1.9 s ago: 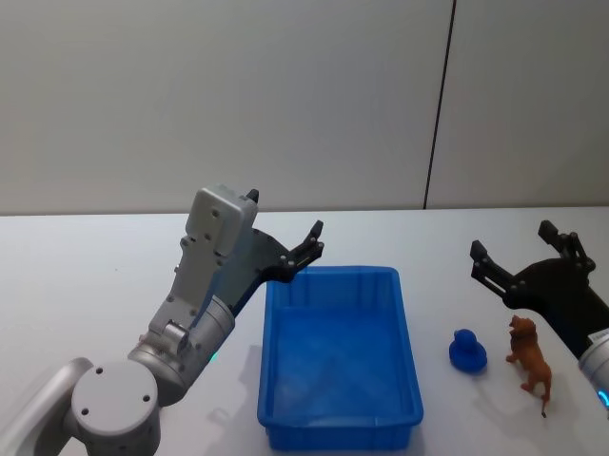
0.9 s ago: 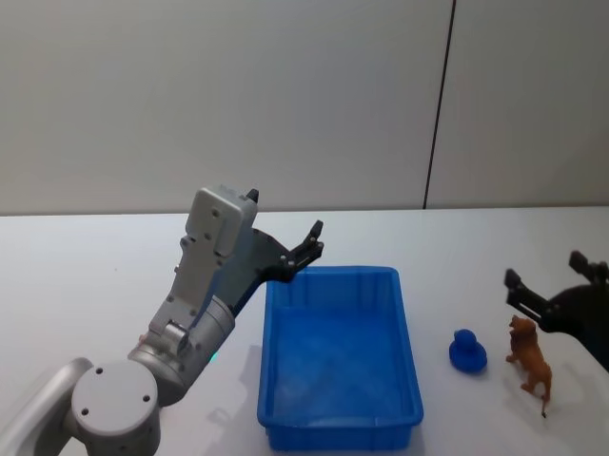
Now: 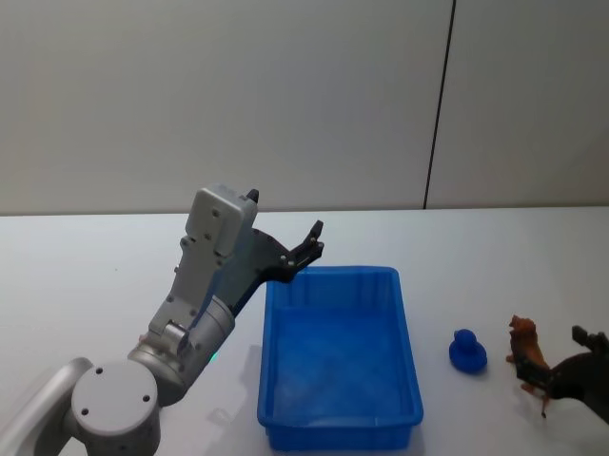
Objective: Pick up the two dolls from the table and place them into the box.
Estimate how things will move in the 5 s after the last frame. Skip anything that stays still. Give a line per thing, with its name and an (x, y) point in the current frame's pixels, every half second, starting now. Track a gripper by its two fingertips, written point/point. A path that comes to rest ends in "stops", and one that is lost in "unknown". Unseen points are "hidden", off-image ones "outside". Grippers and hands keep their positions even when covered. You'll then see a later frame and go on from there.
brown toy lion: (529, 358) (529, 358) (531, 354) (527, 331) (509, 298) (452, 280) (375, 298) (334, 359) (326, 372) stops
robot's right gripper: (518, 354)/(573, 333) (510, 370)/(561, 350) (520, 370)/(548, 360) (526, 358)/(543, 352) (506, 316)/(523, 309) (449, 295)/(465, 285) (373, 319)/(388, 306) (342, 344)/(369, 317) (362, 331)/(408, 294) (417, 326)/(465, 297) (443, 345)/(490, 319)

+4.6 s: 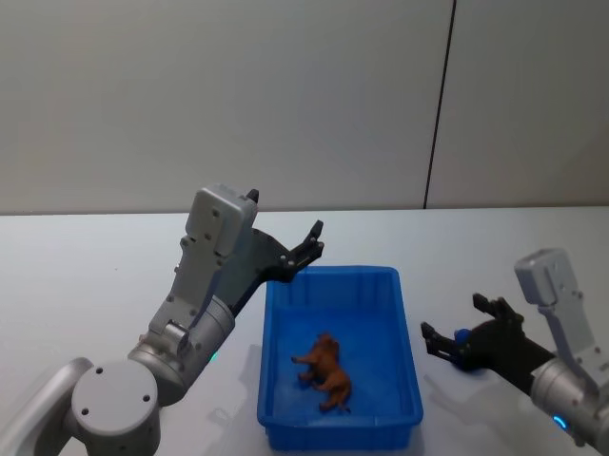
blue rubber duck: (467, 352) (467, 352) (466, 348) (462, 339) (458, 329) (422, 303) (364, 325) (366, 369) stops
robot's left gripper: (255, 192)/(316, 223) (255, 192)/(316, 223) (255, 192)/(316, 223) (255, 192)/(316, 223) (255, 192)/(316, 223) (255, 192)/(316, 223) (255, 192)/(316, 223) (255, 192)/(316, 223) (255, 192)/(316, 223) (251, 196)/(312, 226) (217, 242)/(280, 268)
robot's right gripper: (424, 330)/(473, 302) (446, 347)/(493, 322) (450, 349)/(493, 328) (460, 344)/(481, 334) (456, 329)/(467, 323) (417, 298)/(425, 293) (356, 322)/(364, 314) (345, 332)/(374, 306) (386, 320)/(431, 286) (421, 317)/(468, 286) (432, 316)/(479, 286)

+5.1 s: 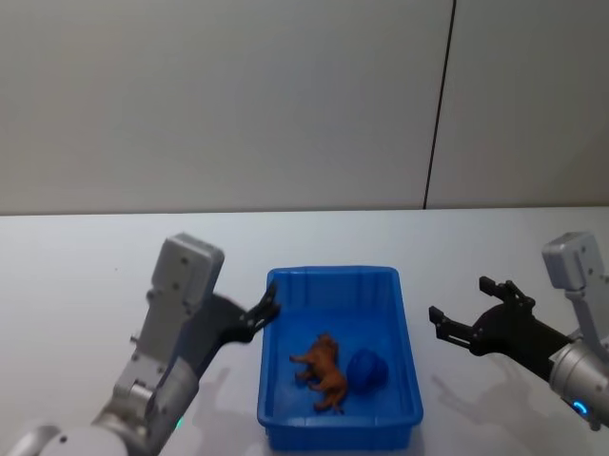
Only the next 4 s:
pink toy pig: hidden hidden hidden hidden (150, 369) (151, 362) (161, 333) (223, 281) (300, 311)
robot's left gripper: (208, 258)/(271, 283) (166, 326)/(230, 345) (134, 351)/(198, 366) (122, 357)/(183, 372) (123, 367)/(174, 381) (134, 372)/(158, 380) (139, 350)/(162, 359) (200, 284)/(222, 297) (272, 253)/(297, 269)

